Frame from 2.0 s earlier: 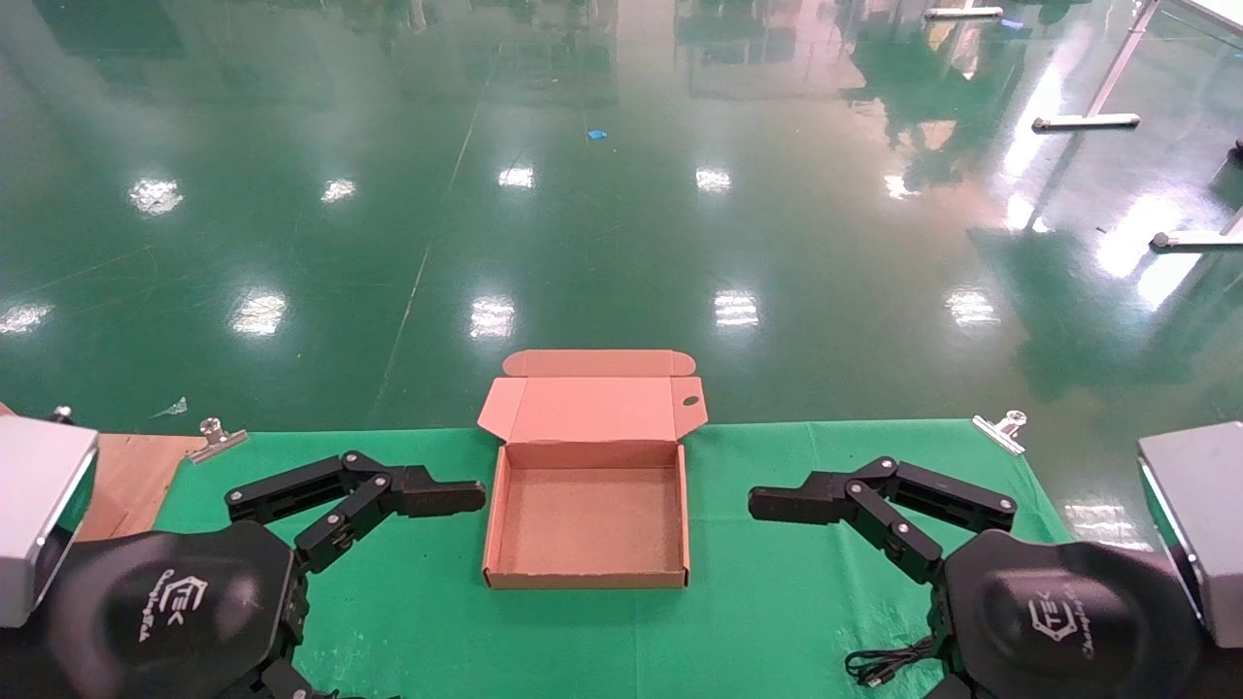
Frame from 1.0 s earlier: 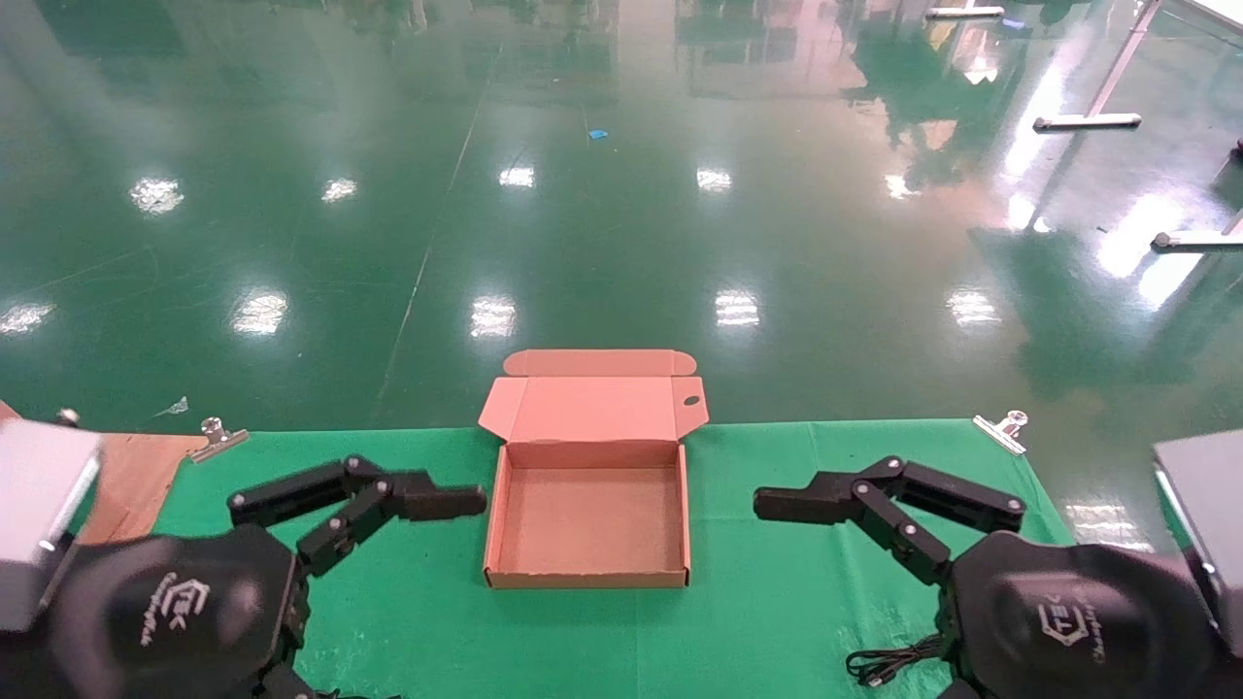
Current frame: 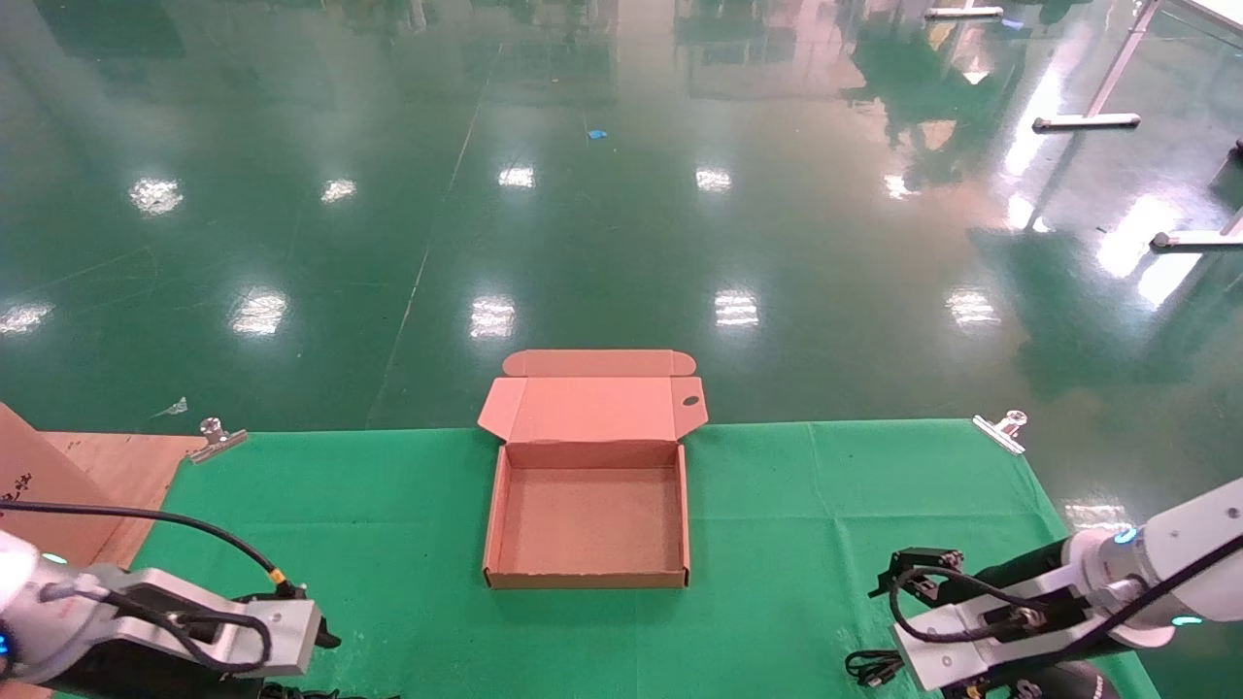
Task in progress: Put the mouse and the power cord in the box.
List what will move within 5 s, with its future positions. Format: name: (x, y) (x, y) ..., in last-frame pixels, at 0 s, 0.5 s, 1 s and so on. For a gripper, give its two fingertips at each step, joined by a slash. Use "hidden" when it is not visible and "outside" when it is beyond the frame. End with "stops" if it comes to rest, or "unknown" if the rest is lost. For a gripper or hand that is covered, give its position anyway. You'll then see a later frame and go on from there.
black wired mouse: (1055, 682) (1055, 682) (1055, 682) (1054, 681) (1053, 678) (1051, 675) (998, 632) (911, 562) (824, 492) (827, 438) (807, 457)
black bundled power cord: (322, 697) (322, 697) (322, 697) (322, 697) hidden hidden hidden hidden (377, 441) (419, 350) (463, 370)
robot's left gripper: outside/(342, 658) outside/(320, 664) outside/(324, 666) outside/(325, 669) outside/(321, 692) outside outside (315, 687)/(322, 663) (352, 532)/(359, 511) (407, 386)/(414, 364) (447, 374)/(455, 354)
robot's right gripper: outside/(875, 619) outside/(885, 620) outside/(889, 630) (921, 697)/(886, 624) (915, 690)/(891, 641) (913, 666)/(905, 649) (914, 659)/(910, 652) (905, 647)/(902, 640) (857, 512)/(855, 505) (776, 401)/(774, 394) (751, 404)/(749, 397)

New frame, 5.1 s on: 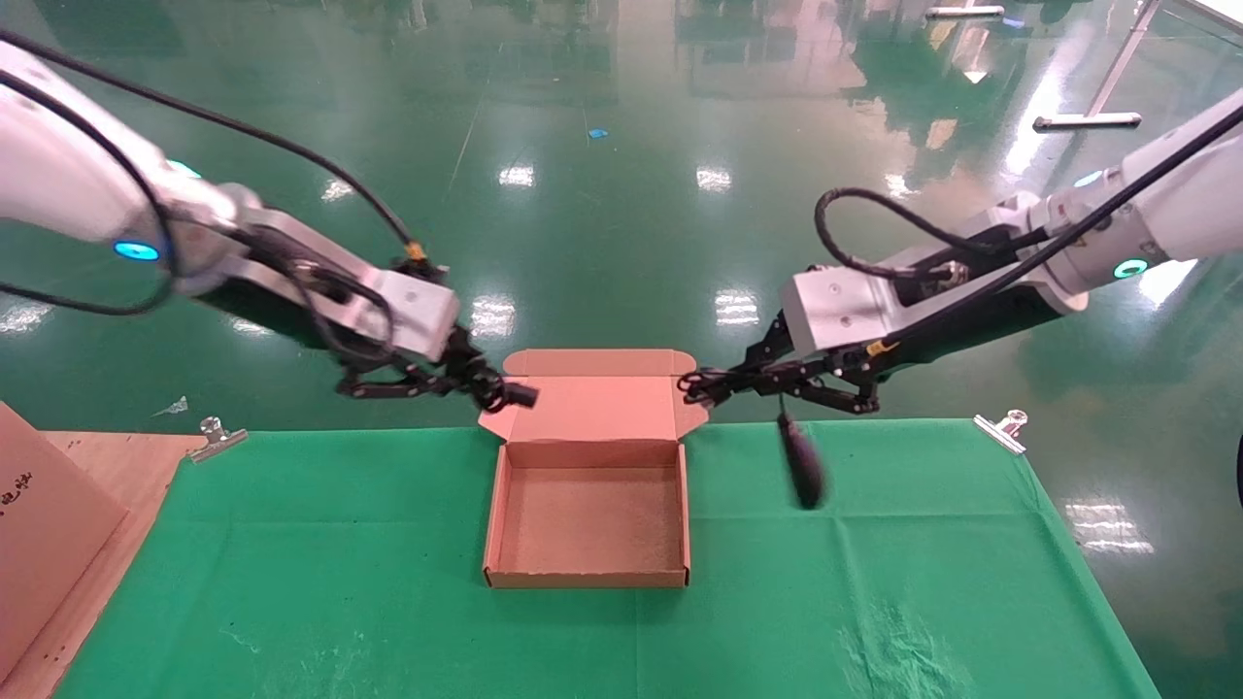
black wired mouse: (802, 462) (721, 466) (767, 488) (814, 510) (747, 505) (662, 494) (625, 490) stops
black bundled power cord: (472, 377) (577, 355) (581, 417) (585, 478) (591, 499) (591, 495) (588, 498) stops
robot's left gripper: (464, 367)/(471, 347) (555, 364)/(560, 348) (585, 457)/(588, 441) (586, 480)/(590, 462) (577, 464)/(580, 430) (477, 474)/(476, 408) (396, 521)/(392, 443) (391, 540)/(387, 462) (392, 540)/(388, 461) (416, 536)/(407, 456) (462, 530)/(444, 443)
robot's right gripper: (751, 406)/(749, 399) (778, 441)/(775, 434) (802, 460)/(800, 453) (795, 473)/(793, 466) (737, 465)/(735, 459) (641, 451)/(639, 445) (597, 438)/(596, 432) (590, 455)/(589, 449) (588, 457)/(586, 445) (588, 488)/(584, 451) (578, 546)/(588, 471)

